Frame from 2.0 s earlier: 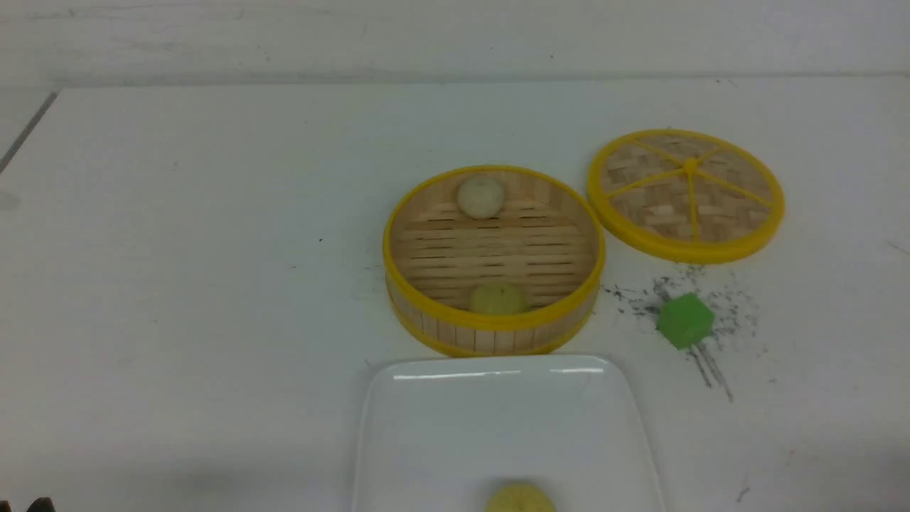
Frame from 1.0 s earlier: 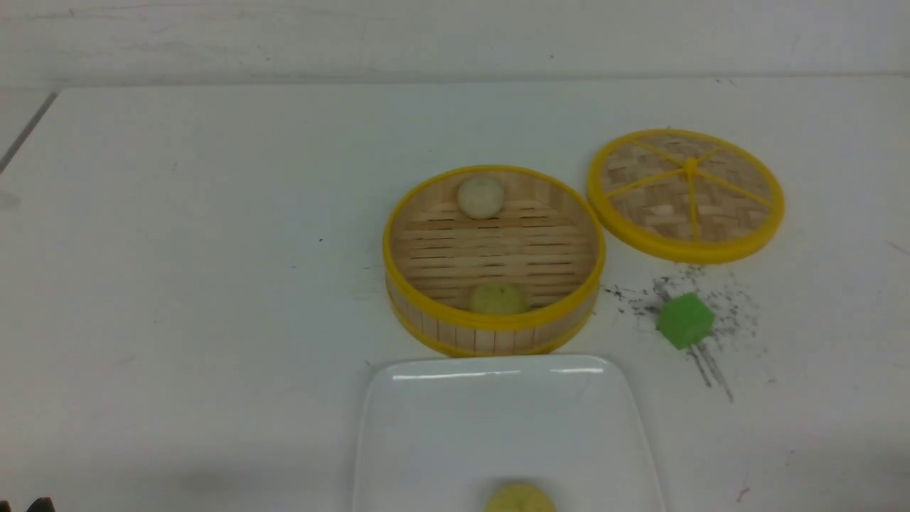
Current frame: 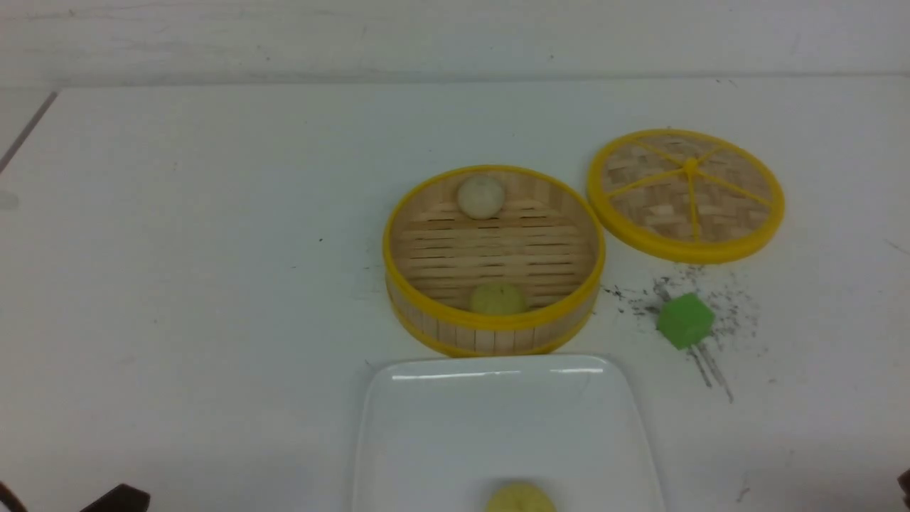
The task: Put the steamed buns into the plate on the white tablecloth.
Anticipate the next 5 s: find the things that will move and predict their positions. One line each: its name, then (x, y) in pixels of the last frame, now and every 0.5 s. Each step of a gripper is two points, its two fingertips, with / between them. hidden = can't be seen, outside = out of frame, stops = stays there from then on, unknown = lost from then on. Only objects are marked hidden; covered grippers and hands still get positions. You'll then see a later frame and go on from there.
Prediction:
white steamed bun: (481, 196) (481, 196) (481, 196) (481, 196) (481, 196) (481, 200) (464, 135) (443, 53) (440, 230) (447, 431) (471, 466)
robot's left gripper: outside/(128, 501) outside (233, 266)/(233, 266) (402, 135)/(422, 132) (442, 201)/(476, 196) (462, 194)/(494, 188) (479, 201)/(486, 199) (452, 85)/(455, 85) (330, 166)/(334, 167) (451, 424)/(467, 427) (468, 372)/(521, 381)
robot's right gripper: outside outside outside (846, 468)/(848, 468) (768, 495)/(771, 493) (738, 487)/(743, 484) (739, 485)/(744, 482) (738, 483)/(744, 479) (742, 492)/(750, 487) (742, 495)/(752, 489) (742, 500)/(753, 493)

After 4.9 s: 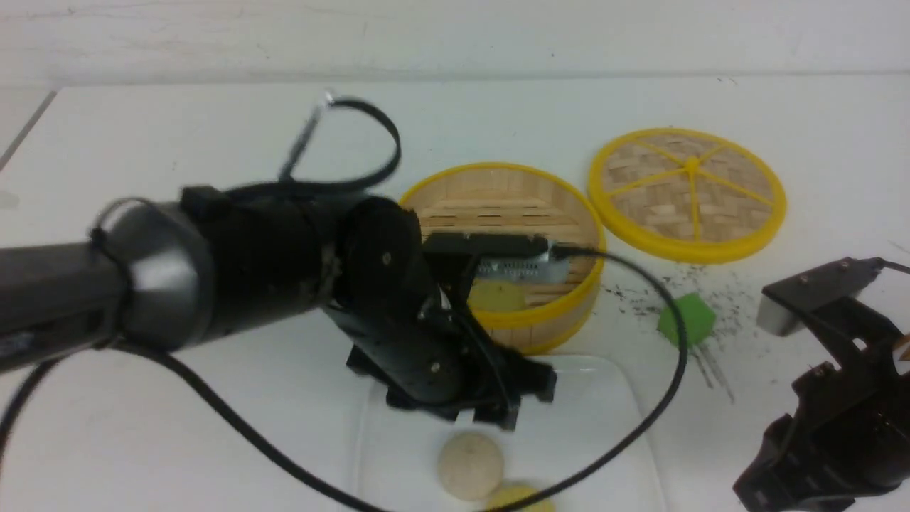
yellow steamed bun: (496, 300) (496, 300) (496, 300) (492, 299) (550, 348) (582, 391) (577, 425) (573, 452) stops
robot's left gripper: (462, 412)/(513, 421) (338, 184)/(341, 184) (258, 174)/(260, 174) (283, 192)/(286, 192) (284, 198)/(287, 198) (283, 197)/(286, 197) (285, 191)/(288, 192) (284, 191)/(288, 192) (286, 186)/(291, 187) (279, 186)/(286, 186) (255, 199)/(264, 201)
robot's right gripper: (742, 499)/(753, 492) (671, 376)/(678, 373) (530, 266)/(542, 262) (487, 294)/(514, 287) (546, 238)/(548, 238) (568, 437)/(573, 435) (571, 390)/(611, 374) outside outside outside outside

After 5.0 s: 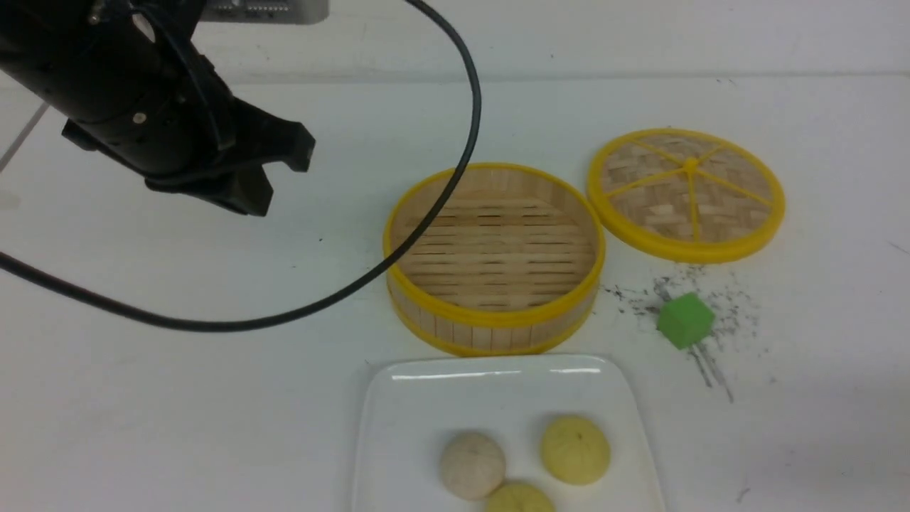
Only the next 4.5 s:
robot's left gripper: (255, 199)/(264, 201) (86, 152)/(99, 152) outside (25, 441)/(25, 441) (37, 422)/(40, 423) outside stops

